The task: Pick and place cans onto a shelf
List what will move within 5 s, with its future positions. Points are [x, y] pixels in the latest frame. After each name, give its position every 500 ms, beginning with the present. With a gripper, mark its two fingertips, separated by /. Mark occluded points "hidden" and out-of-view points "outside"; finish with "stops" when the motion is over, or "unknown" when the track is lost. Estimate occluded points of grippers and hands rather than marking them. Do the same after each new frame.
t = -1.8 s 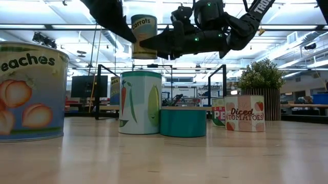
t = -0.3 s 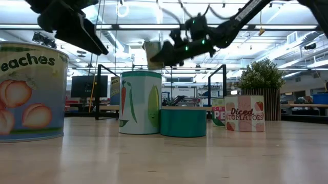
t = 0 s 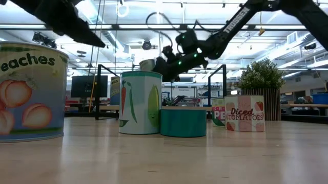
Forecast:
robot's right gripper: [145, 77]/[152, 81] [146, 94]/[154, 96] [148, 99]/[157, 101] [151, 97]/[161, 98] [160, 100]/[170, 96] [163, 102]/[173, 97] [162, 98]/[174, 91] [166, 96]/[177, 89] [160, 95]/[171, 91] [151, 90]/[162, 86] [149, 85]/[160, 81]

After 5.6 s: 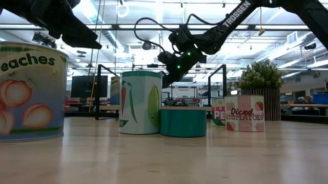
peaches can: [28, 92] [28, 92] [28, 92] [28, 92] [28, 92] [29, 92] [35, 92] [36, 92] [39, 90] [57, 79] [88, 69]
robot's left gripper: [102, 47]/[97, 37] [102, 47]/[97, 37] [101, 42]/[89, 25] [84, 45]/[61, 18] [48, 35]/outside outside [25, 92]/outside [50, 90]/[23, 79] [57, 94]/[39, 86] [86, 79]/[71, 72] [131, 61]/[121, 57]
robot's right gripper: [155, 89]/[165, 83] [153, 85]/[163, 81] [155, 92]/[164, 87] [151, 64]/[156, 63] [159, 68]/[165, 65] [158, 59]/[164, 56] [158, 58]/[163, 55] [157, 58]/[163, 55] [158, 58]/[163, 56] [157, 57]/[162, 57] [153, 54]/[157, 62]

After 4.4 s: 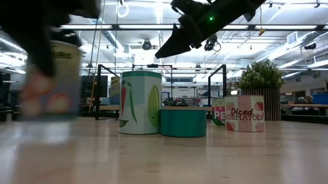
peaches can: [51, 81] [82, 71] [113, 60] [137, 52] [136, 53] [141, 53] [147, 54] [148, 54] [150, 53] [152, 53] [154, 59]
robot's left gripper: [71, 83]/[52, 76] [124, 67]/[113, 62] [141, 56]/[131, 51] [145, 55]/[139, 51] [144, 56]/[138, 51] [149, 56]/[145, 53] [156, 56]/[149, 51] [154, 56]/[149, 51] [152, 58]/[147, 54] [155, 55]/[152, 51] [155, 53]/[154, 51]
robot's right gripper: [156, 56]/[162, 56] [154, 54]/[158, 61] [148, 51]/[152, 59] [148, 51]/[152, 60] [142, 59]/[147, 66] [140, 56]/[147, 63] [142, 63]/[149, 67] [143, 64]/[149, 66] [148, 63]/[152, 66] [152, 61]/[154, 63] [152, 63]/[155, 65]

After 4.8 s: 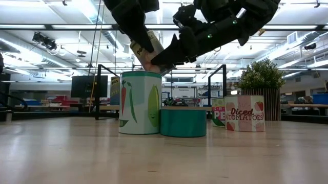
peaches can: [153, 54] [156, 65] [160, 65] [160, 50] [156, 40] [159, 43] [159, 47] [150, 60] [142, 69] [138, 77] [139, 80]
robot's left gripper: [154, 56]/[154, 52] [155, 40]/[152, 41] [131, 45]/[124, 45] [138, 48]/[136, 48] [145, 42]/[144, 39] [145, 38]/[144, 36] [118, 41]/[114, 36] [107, 49]/[103, 41] [98, 53]/[89, 41] [94, 51]/[84, 36] [95, 49]/[84, 35]
robot's right gripper: [152, 63]/[155, 65] [154, 66]/[156, 68] [163, 79]/[164, 79] [159, 51]/[160, 55] [154, 46]/[155, 51] [154, 46]/[155, 51] [154, 54]/[158, 57] [141, 68]/[147, 70] [136, 75]/[143, 76] [133, 84]/[141, 85] [133, 84]/[141, 85]

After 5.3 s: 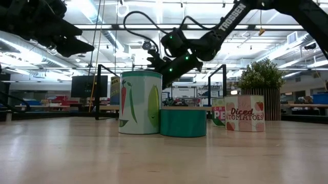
peaches can: [140, 86] [137, 78] hidden hidden hidden hidden hidden hidden hidden hidden hidden
robot's left gripper: [94, 49]/[82, 34] [94, 49]/[82, 34] [94, 50]/[82, 35] [93, 52]/[82, 37] [93, 52]/[82, 37] [93, 52]/[82, 37] [93, 54]/[81, 38] [92, 54]/[81, 38] [92, 54]/[81, 39] [92, 56]/[81, 40] [91, 57]/[81, 40]
robot's right gripper: [134, 92]/[142, 92] [131, 86]/[140, 89] [135, 93]/[145, 94] [135, 94]/[146, 95] [137, 96]/[148, 97] [141, 96]/[151, 95] [154, 91]/[163, 88] [156, 87]/[166, 82] [155, 85]/[163, 81] [148, 83]/[155, 82] [154, 86]/[162, 80]

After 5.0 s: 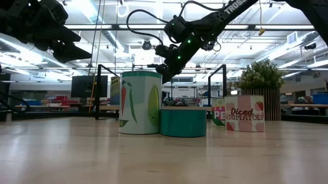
robot's left gripper: [91, 57]/[81, 40] [91, 57]/[81, 40] [91, 57]/[81, 40] [91, 57]/[82, 41] [92, 57]/[82, 41] [92, 57]/[82, 41] [91, 57]/[82, 40] [91, 58]/[81, 40] [97, 45]/[92, 29] [97, 46]/[92, 33] [98, 46]/[94, 36]
robot's right gripper: [154, 86]/[162, 80] [152, 81]/[161, 78] [155, 87]/[163, 83] [141, 77]/[148, 71] [142, 77]/[148, 69] [152, 86]/[157, 77] [156, 88]/[160, 81] [152, 93]/[154, 89] [130, 52]/[139, 60] [115, 30]/[132, 45] [120, 52]/[138, 61]

